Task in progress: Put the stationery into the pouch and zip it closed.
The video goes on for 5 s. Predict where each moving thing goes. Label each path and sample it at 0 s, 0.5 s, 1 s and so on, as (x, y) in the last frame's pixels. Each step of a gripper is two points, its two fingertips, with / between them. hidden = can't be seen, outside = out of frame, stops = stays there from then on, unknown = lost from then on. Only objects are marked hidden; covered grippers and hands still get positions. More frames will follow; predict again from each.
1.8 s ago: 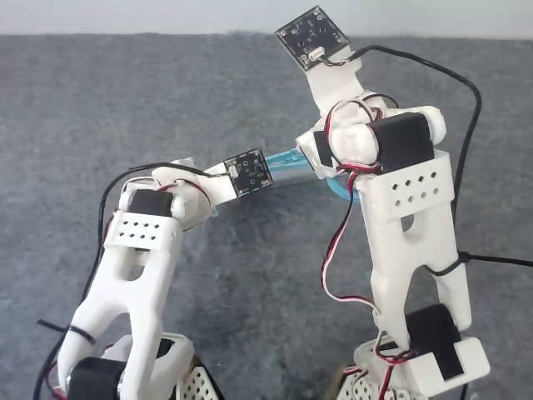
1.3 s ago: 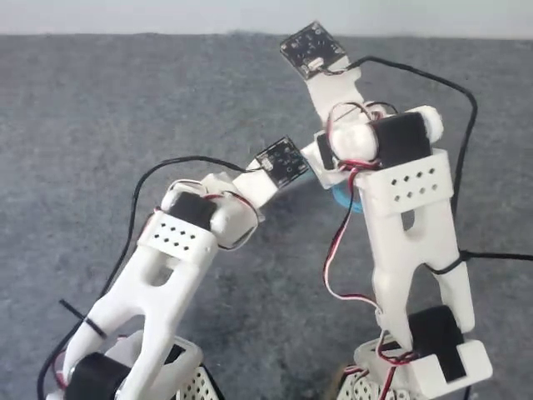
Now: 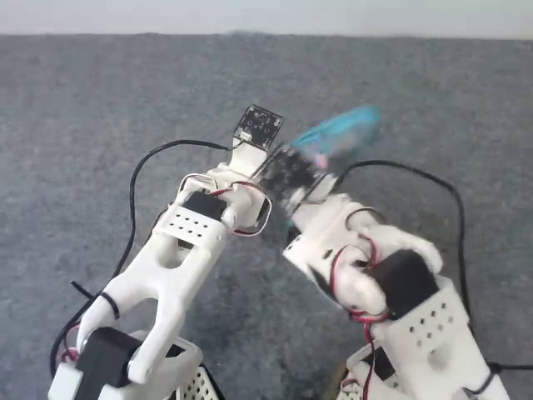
translucent blue zipper pouch: (306, 154) (304, 148) (304, 148) (301, 145) (302, 146) (302, 147) (302, 147) (303, 148) (303, 148) (303, 148) (289, 161)
left gripper: (253, 183)/(260, 188) (253, 183)/(260, 188) (253, 183)/(260, 188) (252, 182)/(259, 187) (253, 183)/(260, 188) (253, 184)/(260, 188) (253, 184)/(260, 188) (253, 184)/(260, 189) (254, 185)/(260, 189) (254, 185)/(261, 189) (216, 180)/(245, 181)
right gripper: (293, 218)/(321, 196) (288, 192)/(318, 173) (306, 169)/(337, 156) (299, 148)/(330, 135) (305, 167)/(336, 153) (306, 177)/(334, 157) (306, 188)/(332, 162) (315, 173)/(331, 144) (325, 151)/(330, 121) (331, 135)/(331, 115) (321, 151)/(323, 138)

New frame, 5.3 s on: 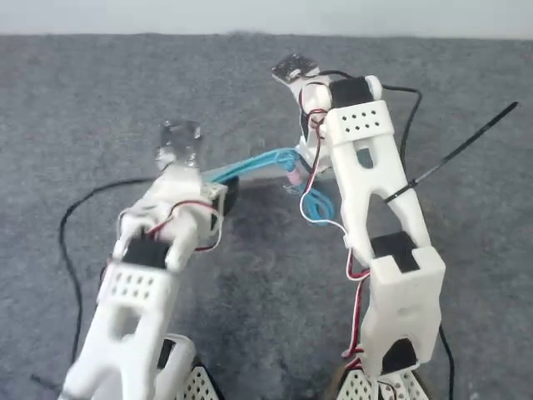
translucent blue zipper pouch: (281, 168) (284, 177) (287, 185) (291, 193) (286, 195) (283, 197) (283, 196) (283, 195) (281, 196) stops
left gripper: (193, 177)/(235, 177) (207, 183)/(254, 191) (220, 188)/(273, 205) (234, 194)/(292, 219) (237, 192)/(294, 217) (241, 191)/(296, 216) (245, 196)/(295, 221) (249, 201)/(294, 226) (249, 201)/(294, 226) (249, 201)/(294, 226) (251, 200)/(288, 219)
right gripper: (315, 160)/(318, 152) (313, 175)/(318, 168) (312, 191)/(317, 184) (311, 206)/(316, 200) (308, 213)/(315, 207) (307, 220)/(314, 214) (309, 226)/(316, 221) (311, 233)/(318, 227) (305, 227)/(311, 222) (298, 222)/(305, 217) (294, 221)/(301, 216)

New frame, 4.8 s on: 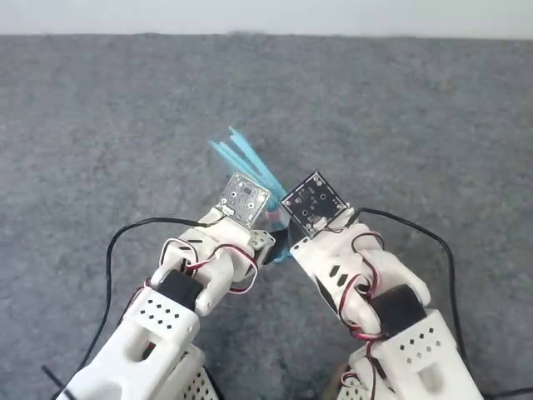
translucent blue zipper pouch: (277, 198) (285, 198) (286, 200) (293, 201) (299, 205) (312, 215) (311, 221) (310, 225) (309, 227) (306, 229) (305, 230)
left gripper: (249, 201)/(294, 227) (255, 198)/(280, 208) (247, 193)/(254, 196) (235, 186)/(242, 189) (216, 178)/(223, 179) (210, 176)/(216, 177) (219, 177)/(226, 179) stops
right gripper: (294, 219)/(301, 214) (295, 223)/(301, 218) (295, 224)/(301, 219) (314, 225)/(320, 220) (342, 230)/(348, 224) (368, 232)/(374, 226) (353, 243)/(366, 224) (305, 232)/(322, 204) (268, 220)/(287, 189) (256, 216)/(275, 186) (252, 214)/(270, 186)

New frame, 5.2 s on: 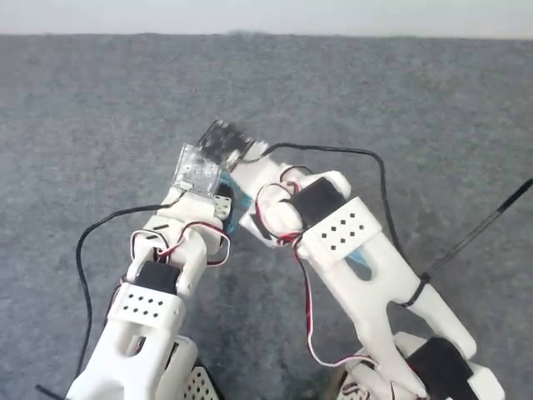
translucent blue zipper pouch: (305, 230) (306, 233) (305, 233) (306, 233) (312, 232) (319, 232) (323, 233) (325, 231) (326, 227) (331, 224) (330, 221)
right gripper: (252, 214)/(269, 187) (256, 214)/(273, 190) (259, 215)/(274, 193) (256, 208)/(266, 195) (260, 202)/(267, 194) (279, 207)/(285, 201) (303, 221)/(309, 214) (323, 223)/(328, 216) (336, 223)/(341, 217) (345, 224)/(351, 216) (338, 225)/(348, 208)

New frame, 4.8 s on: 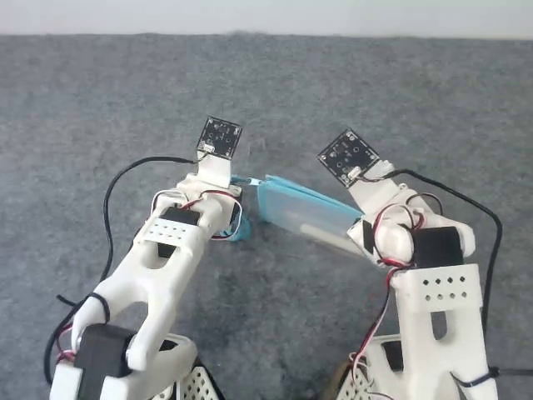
translucent blue zipper pouch: (336, 222) (320, 220) (329, 220) (334, 220) (334, 221) (330, 219) (316, 212) (315, 208) (326, 207) (334, 201) (321, 189)
left gripper: (227, 182)/(233, 185) (221, 183)/(227, 186) (221, 183)/(227, 186) (221, 183)/(227, 186) (221, 183)/(227, 186) (220, 181)/(226, 184) (215, 173)/(222, 175) (212, 173)/(219, 176) (215, 173)/(222, 176) (218, 173)/(225, 175) (207, 175)/(214, 177)
right gripper: (356, 222)/(363, 212) (310, 229)/(325, 202) (270, 214)/(285, 186) (245, 201)/(259, 178) (245, 195)/(255, 180) (246, 187)/(251, 180) (254, 178)/(260, 171) (284, 176)/(290, 171) (315, 163)/(322, 158) (353, 167)/(366, 158) (402, 205)/(431, 189)

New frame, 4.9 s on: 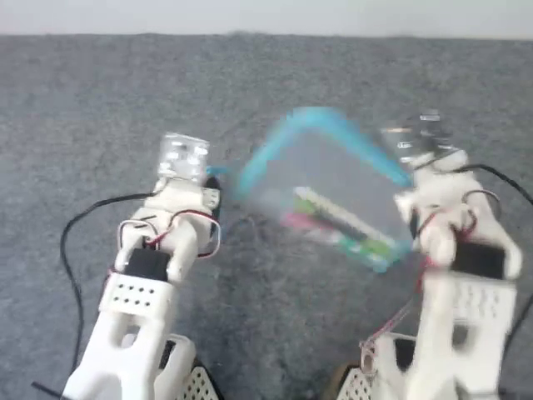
translucent blue zipper pouch: (325, 188) (305, 193) (311, 191) (314, 189) (315, 189) (325, 190) (322, 191) (316, 192) stops
left gripper: (207, 174)/(213, 177) (210, 177)/(217, 179) (210, 177)/(227, 182) (210, 177)/(232, 182) (210, 177)/(232, 182) (205, 175)/(243, 184) (202, 173)/(255, 188) (199, 171)/(228, 179) (187, 167)/(192, 168) (176, 157)/(182, 157) (195, 171)/(201, 170)
right gripper: (404, 204)/(433, 188) (395, 210)/(425, 196) (379, 217)/(405, 208) (371, 220)/(391, 215) (371, 220)/(386, 217) (371, 220)/(386, 217) (371, 220)/(385, 217) (371, 219)/(383, 216) (379, 213)/(386, 212) (384, 194)/(390, 194) (375, 238)/(381, 236)

